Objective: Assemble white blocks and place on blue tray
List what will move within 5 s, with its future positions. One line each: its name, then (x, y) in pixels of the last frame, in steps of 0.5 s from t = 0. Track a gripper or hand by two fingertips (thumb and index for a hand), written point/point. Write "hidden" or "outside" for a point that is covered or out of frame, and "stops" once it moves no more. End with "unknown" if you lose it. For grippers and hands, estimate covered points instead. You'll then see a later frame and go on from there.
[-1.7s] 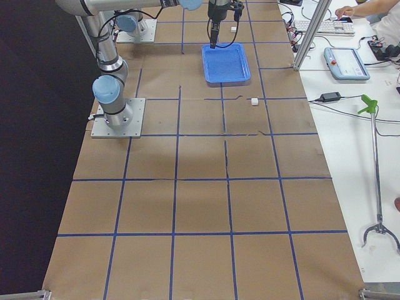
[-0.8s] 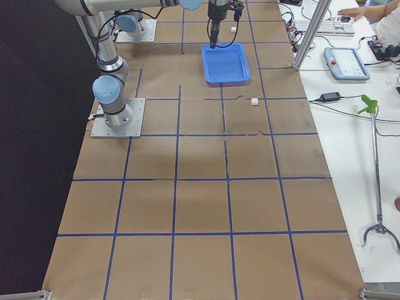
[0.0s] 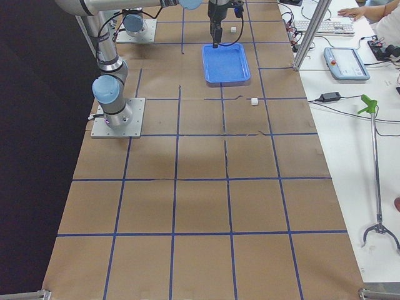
small white block: (233, 29) hidden hidden hidden hidden (228, 48) (222, 56) (221, 59) (220, 61) (220, 61) hidden
robot's left gripper: outside/(223, 5) (233, 16)/(233, 23) (234, 25)/(233, 32) (234, 28)/(234, 31) (236, 28)/(235, 31) (230, 47)/(226, 49) (224, 56)/(219, 57) (223, 61)/(217, 61) (228, 55)/(215, 56) (222, 31)/(208, 34) (213, 8)/(203, 14)
robot's right gripper: (213, 35)/(215, 48) (211, 39)/(224, 49) (226, 51)/(246, 53) (246, 69)/(265, 66) (252, 86)/(270, 83) (256, 93)/(273, 91) (251, 98)/(267, 96) (247, 100)/(262, 99) (246, 101)/(261, 99) (251, 100)/(257, 99) (254, 94)/(260, 94)

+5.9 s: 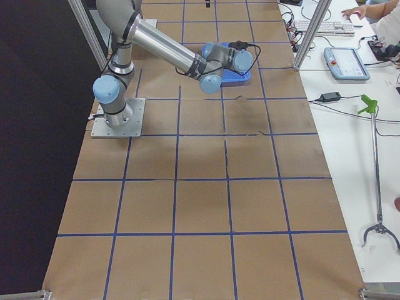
robot's right gripper: (231, 66)/(237, 66) (224, 53)/(229, 53) (219, 57)/(225, 57) (219, 65)/(224, 65) stops

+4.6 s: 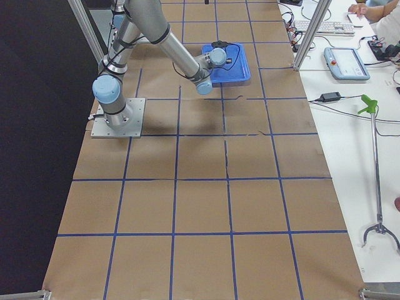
robot's right gripper: (218, 62)/(223, 62) (217, 62)/(223, 62) (217, 62)/(222, 62) (216, 62)/(221, 62) (216, 62)/(221, 62) (216, 62)/(222, 62) (216, 62)/(222, 62) (215, 62)/(223, 62) (220, 58)/(234, 58) (230, 53)/(245, 55) (230, 50)/(244, 58)

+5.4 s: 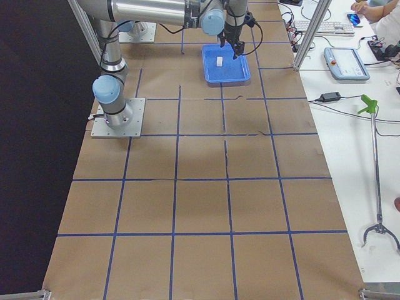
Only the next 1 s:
human hand: (355, 7)/(352, 10) (352, 10)/(348, 14) (351, 13)/(345, 17)
robot's right gripper: (222, 47)/(234, 58) (213, 38)/(218, 50) (211, 33)/(213, 46)

